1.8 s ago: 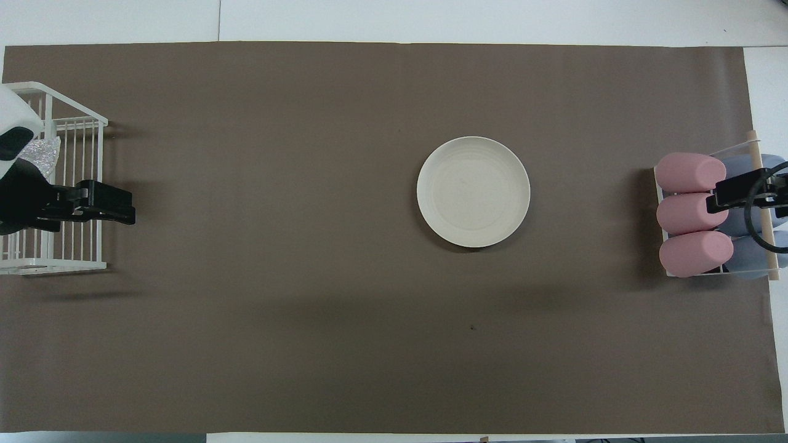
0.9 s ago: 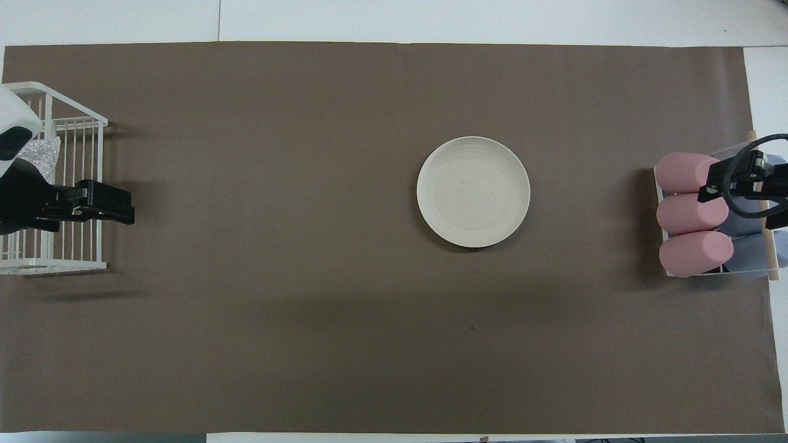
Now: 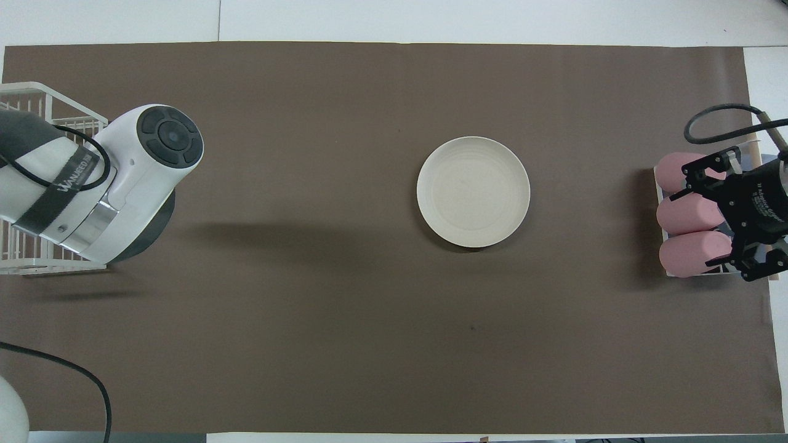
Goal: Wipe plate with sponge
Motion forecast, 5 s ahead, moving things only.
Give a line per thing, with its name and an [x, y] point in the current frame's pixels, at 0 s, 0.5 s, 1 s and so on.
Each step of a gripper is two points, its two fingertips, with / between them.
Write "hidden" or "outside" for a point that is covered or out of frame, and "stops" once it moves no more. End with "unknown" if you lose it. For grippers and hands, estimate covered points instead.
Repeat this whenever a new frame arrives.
silver mesh sponge: hidden hidden hidden hidden hidden hidden [243, 192] [332, 234] [382, 261] [389, 263] [389, 270]
robot's left gripper: [110, 189]/[44, 177] [81, 172]/[20, 154] [62, 161]/[7, 147] [35, 154]/[32, 153] [40, 140]/[37, 140] [142, 161]/[139, 161] [228, 172]/[226, 173] [321, 229]/[320, 231] [363, 249]/[362, 250] [368, 255]/[368, 256] [368, 259]/[368, 260]
robot's right gripper: [713, 258]/[678, 198] [670, 273]/[635, 212] [663, 257]/[634, 194] [667, 256]/[637, 191] [655, 257]/[626, 192] [644, 260]/[620, 193] [582, 270]/[566, 201] [518, 293]/[504, 224] [465, 293]/[457, 223] [423, 311]/[416, 245] [413, 299]/[408, 235]

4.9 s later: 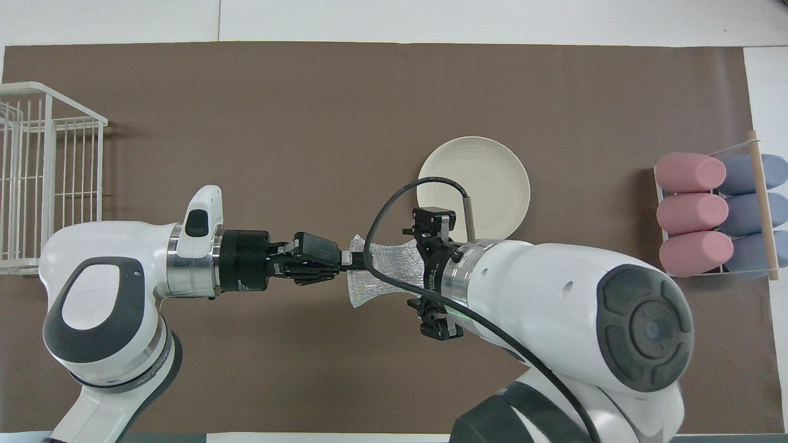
silver mesh sponge: [389, 269] [387, 272] [385, 274] [384, 274] [390, 271] [425, 233] [447, 219] [469, 218] [456, 215] [447, 215] [442, 216]
robot's left gripper: [369, 259]/[368, 260] [368, 261]/[368, 262] [369, 263]/[368, 264] [368, 260]/[365, 268] [336, 267]/[316, 282] [267, 264]/[234, 269] [205, 260]/[160, 259] [195, 255]/[151, 255] stops
robot's right gripper: [415, 297]/[411, 233] [409, 294]/[404, 246] [401, 277]/[400, 269] [401, 276]/[400, 270] [417, 265]/[416, 259] [447, 218]/[446, 213] [464, 215]/[463, 211] [486, 214]/[485, 210] [479, 210]/[479, 206] [475, 205]/[474, 201] [487, 201]/[486, 197]

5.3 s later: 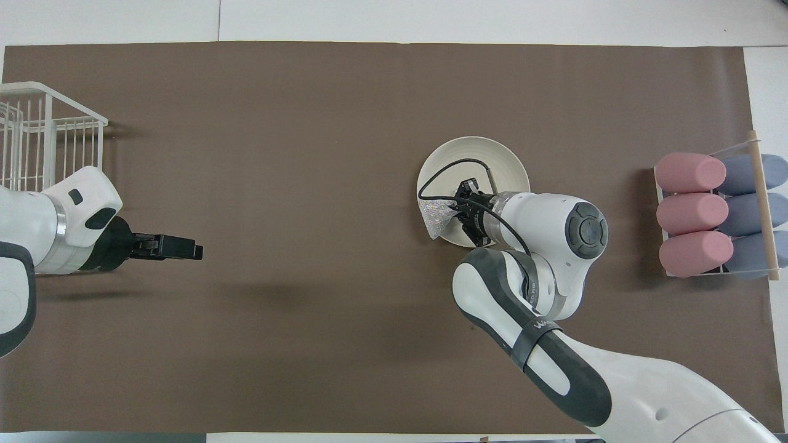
silver mesh sponge: [440, 217] [481, 209] [532, 214] [548, 257] [455, 275] [435, 281] [435, 281] [435, 281] [426, 278] [368, 253] [289, 233]
robot's left gripper: [196, 251]/[151, 251] [198, 250]/[153, 253] [242, 233]/[211, 250] [294, 220]/[280, 247] [357, 244]/[343, 270] [408, 260]/[387, 283] [426, 263]/[412, 278] [422, 269]/[421, 270] [416, 265]/[415, 266] [345, 239]/[344, 241] [258, 220]/[257, 222]
robot's right gripper: [454, 211]/[453, 207] [470, 210]/[469, 206] [545, 203]/[543, 198] [567, 254]/[564, 247] [480, 275]/[478, 268] [460, 279]/[459, 273] [461, 279]/[459, 272] [461, 279]/[459, 272] [534, 297]/[504, 249] [693, 253]/[633, 217] [727, 231]/[659, 217]

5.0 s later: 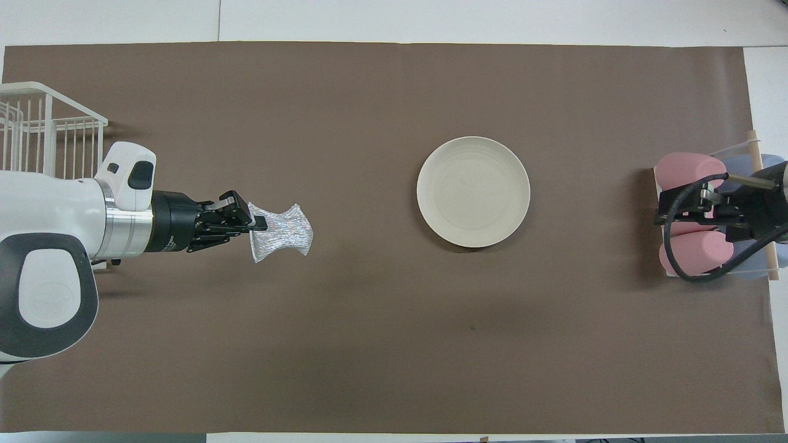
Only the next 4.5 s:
silver mesh sponge: [281, 231] [145, 216] hidden hidden hidden hidden hidden hidden [39, 153] [39, 153]
robot's left gripper: [251, 219]/[249, 220] [141, 199]/[138, 200] [2, 164]/outside outside [25, 153]/[22, 153] [38, 149]/[25, 148] [68, 149]/[5, 144] [83, 140]/[12, 143] [86, 153]/[12, 168] [113, 206]/[42, 219]
robot's right gripper: [727, 229]/[659, 216] [752, 198]/[685, 191] [756, 200]/[688, 193] [776, 196]/[708, 194] stops

